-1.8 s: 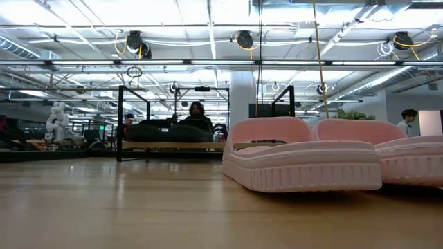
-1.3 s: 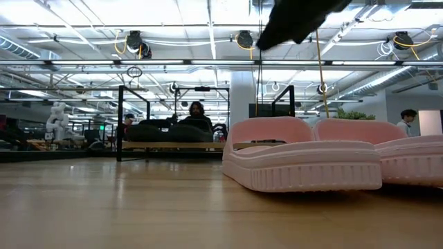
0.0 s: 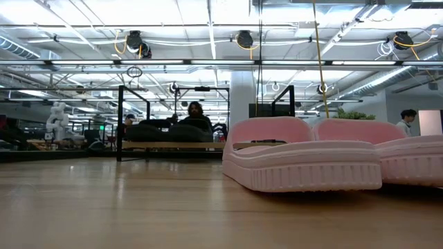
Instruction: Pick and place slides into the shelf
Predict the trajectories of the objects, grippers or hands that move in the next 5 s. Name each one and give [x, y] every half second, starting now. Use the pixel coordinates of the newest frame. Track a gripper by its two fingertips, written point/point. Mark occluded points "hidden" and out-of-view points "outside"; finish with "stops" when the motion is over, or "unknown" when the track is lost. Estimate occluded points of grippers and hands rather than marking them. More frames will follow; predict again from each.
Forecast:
pink slide sandal: [299, 156] [299, 156] [299, 156] [299, 156] [299, 156] [299, 156] [299, 156] [298, 156] [289, 150] [274, 152] [265, 152]
robot's right gripper: outside [311, 21]/[311, 22] [275, 34]/[273, 38] [290, 73]/[281, 81] [293, 101]/[285, 103] [267, 103]/[263, 104] [270, 124]/[266, 122] [269, 141]/[266, 138] [264, 139]/[263, 132] [263, 134]/[264, 127] [259, 141]/[260, 137]

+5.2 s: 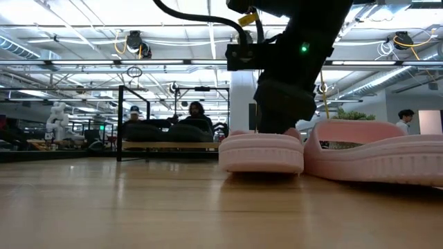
pink slide sandal: [262, 151] [266, 134] [251, 99] [231, 74] [228, 88] [229, 107] [230, 111] [231, 115] [231, 120] [229, 126] [226, 124]
robot's left gripper: outside [79, 2]/outside [82, 4]/outside [94, 22]/[94, 17] [88, 29]/[92, 26] [85, 32]/[91, 29] [85, 34]/[91, 33] stops
robot's right gripper: [261, 147]/[261, 146] [269, 135]/[269, 135] [234, 61]/[234, 61] [226, 68]/[226, 68] [225, 74]/[225, 74] [227, 98]/[227, 98] [230, 108]/[230, 108] [228, 107]/[228, 107] [230, 109]/[230, 109] [225, 112]/[225, 112] [227, 113]/[227, 113]

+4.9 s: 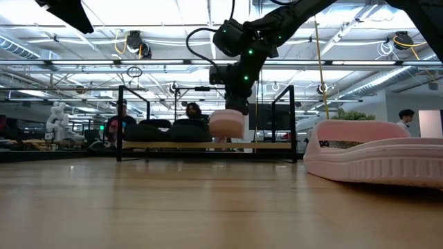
robot's right gripper: [227, 113]/[227, 113] [224, 115]/[224, 115] [225, 117]/[225, 117] [224, 117]/[224, 116] [225, 125]/[226, 122] [225, 126]/[226, 121] [223, 117]/[225, 110] [233, 64]/[234, 59] [304, 50]/[296, 52] [346, 90]/[333, 89] [363, 121]/[351, 116]

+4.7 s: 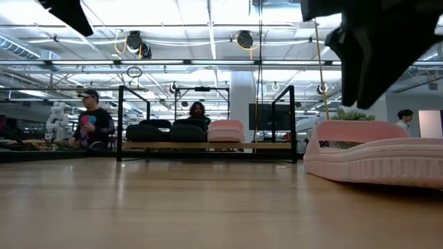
pink slide sandal: [385, 155] [385, 142] [385, 130] [351, 94] [288, 67] [261, 75] [261, 94] [262, 105] [262, 112] [262, 117] [264, 121]
robot's left gripper: [87, 37]/[91, 36] [91, 39]/[94, 40] [91, 39]/[94, 40] [91, 39]/[94, 40] [91, 39]/[94, 40] [93, 36]/[96, 38] [94, 36]/[99, 39] stops
robot's right gripper: [359, 106]/[346, 103] [362, 131]/[352, 124] [355, 144]/[351, 137] [333, 123]/[333, 122] [275, 68]/[275, 68] [257, 77]/[257, 77] [258, 96]/[258, 96] [258, 105]/[258, 105] [258, 113]/[258, 113] [261, 112]/[261, 112] [261, 115]/[261, 115]

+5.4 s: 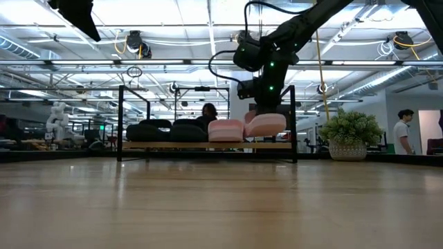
robot's right gripper: [260, 123]/[260, 123] [259, 131]/[259, 131] [258, 132]/[258, 131] [257, 133]/[257, 128] [256, 133]/[256, 127] [257, 133]/[257, 127] [257, 132]/[257, 126] [259, 133]/[259, 124] [256, 122]/[256, 113] [250, 99]/[250, 89] [252, 105]/[253, 97]

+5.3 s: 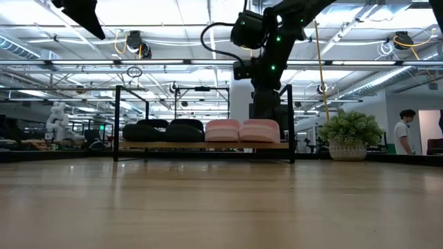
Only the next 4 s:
robot's right gripper: [254, 116]/[254, 108] [255, 123]/[256, 114] [254, 125]/[254, 119] [255, 125]/[256, 119] [258, 129]/[258, 123] [256, 128]/[257, 122] [257, 127]/[257, 124] stops

